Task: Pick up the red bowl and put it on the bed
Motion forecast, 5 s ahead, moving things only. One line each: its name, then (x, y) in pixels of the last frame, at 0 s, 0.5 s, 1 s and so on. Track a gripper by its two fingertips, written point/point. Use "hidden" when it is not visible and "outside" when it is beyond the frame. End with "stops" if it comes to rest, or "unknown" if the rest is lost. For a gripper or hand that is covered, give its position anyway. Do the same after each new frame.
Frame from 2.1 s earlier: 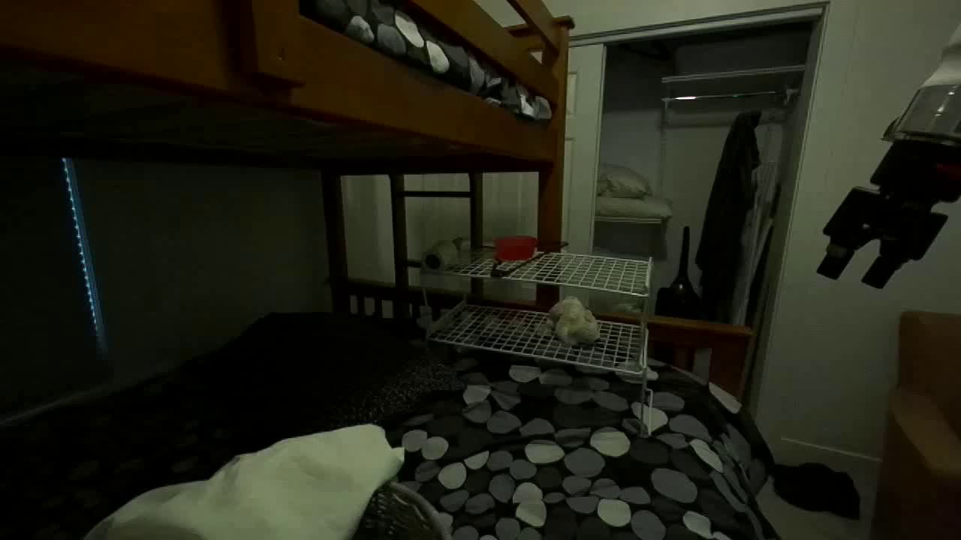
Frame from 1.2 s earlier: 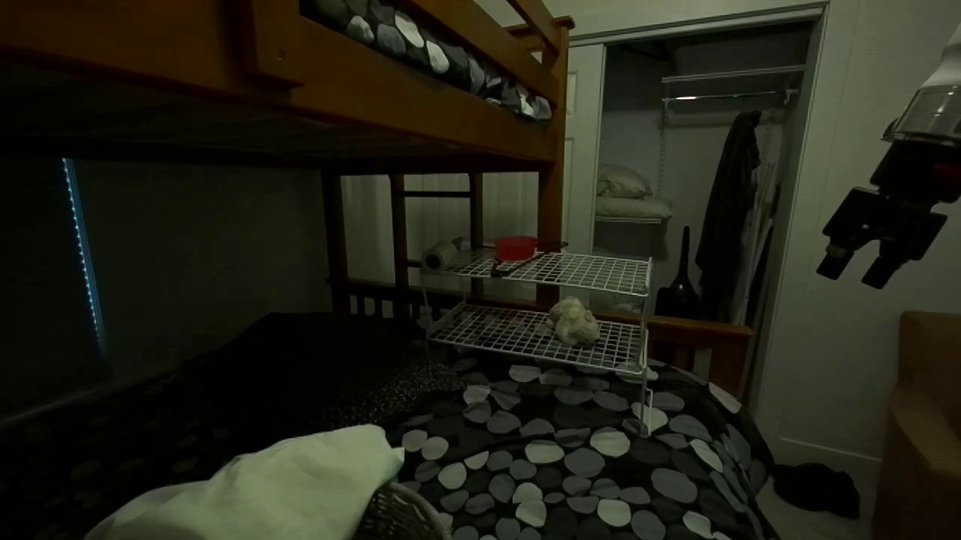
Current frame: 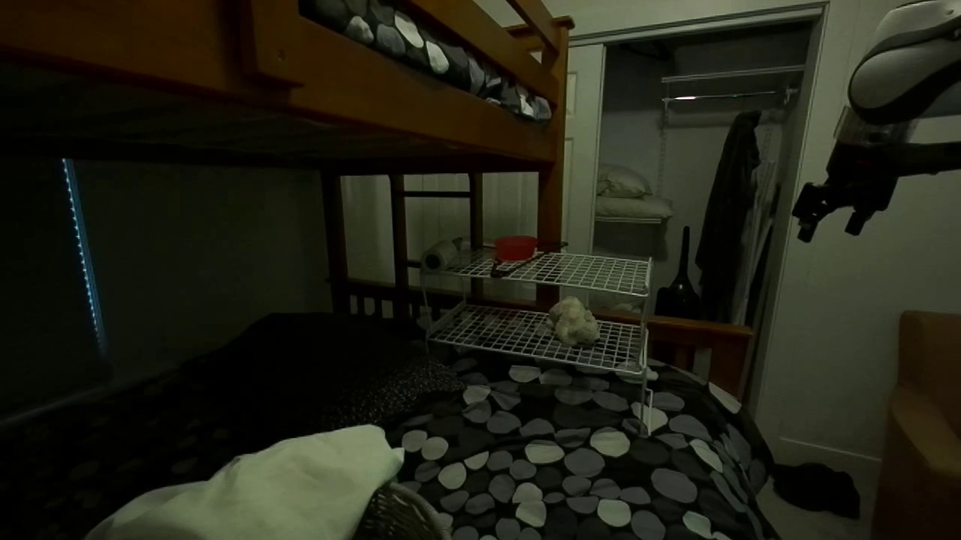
gripper: (851, 233)/(807, 241) (852, 232)/(807, 240) (805, 219)/(763, 224) (671, 199)/(636, 198) (663, 202)/(628, 201) (650, 239)/(614, 233) (629, 258)/(598, 250) (611, 239)/(582, 229) (574, 229)/(547, 218) (558, 239)/(532, 233) (551, 244)/(527, 243)

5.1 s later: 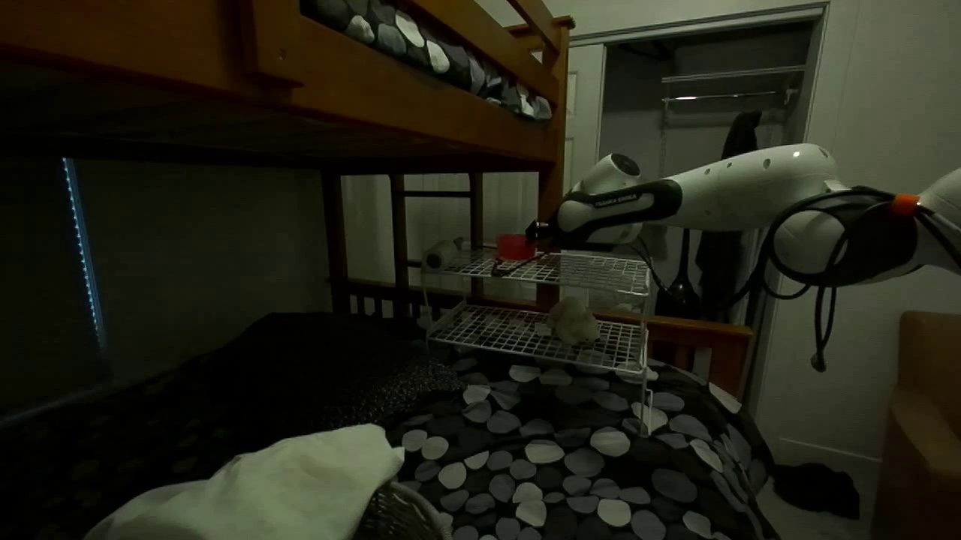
red bowl: (517, 246) (520, 248) (532, 241) (561, 224) (585, 216) (569, 224) (563, 245) (544, 295) (521, 345) (507, 388) (483, 433)
gripper: (550, 246)/(527, 245) (543, 246)/(536, 246) (545, 237)/(544, 237) (577, 219)/(576, 219) (603, 215)/(602, 215) (573, 230)/(572, 230) (578, 246)/(577, 246) (541, 286)/(540, 286) (529, 318)/(528, 318) (512, 372)/(511, 372) (453, 405)/(452, 406)

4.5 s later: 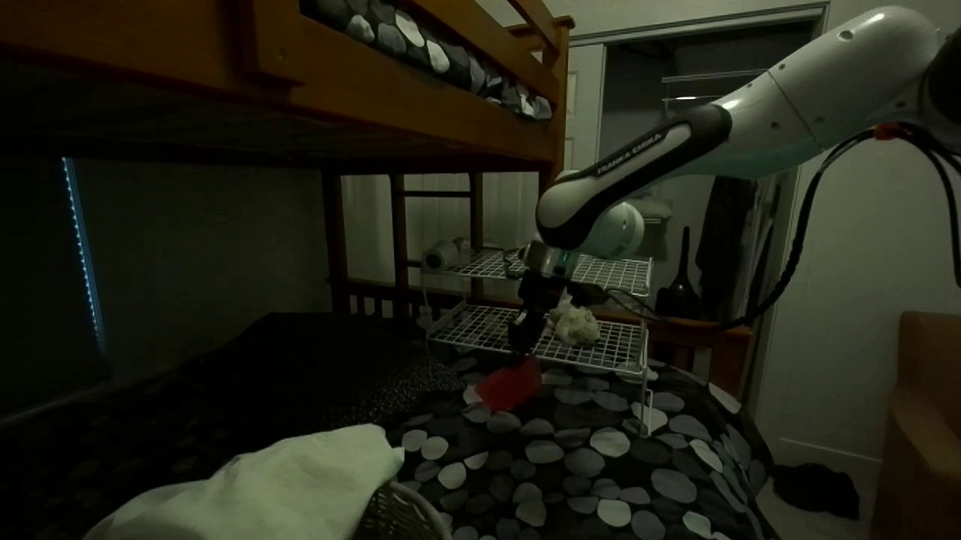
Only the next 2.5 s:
red bowl: (509, 386) (484, 430) (460, 474) (452, 483) stops
gripper: (515, 367)/(515, 367) (456, 405)/(455, 405) (443, 420)/(434, 427) (492, 370)/(480, 387) (493, 370)/(478, 389) (538, 364)/(521, 386)

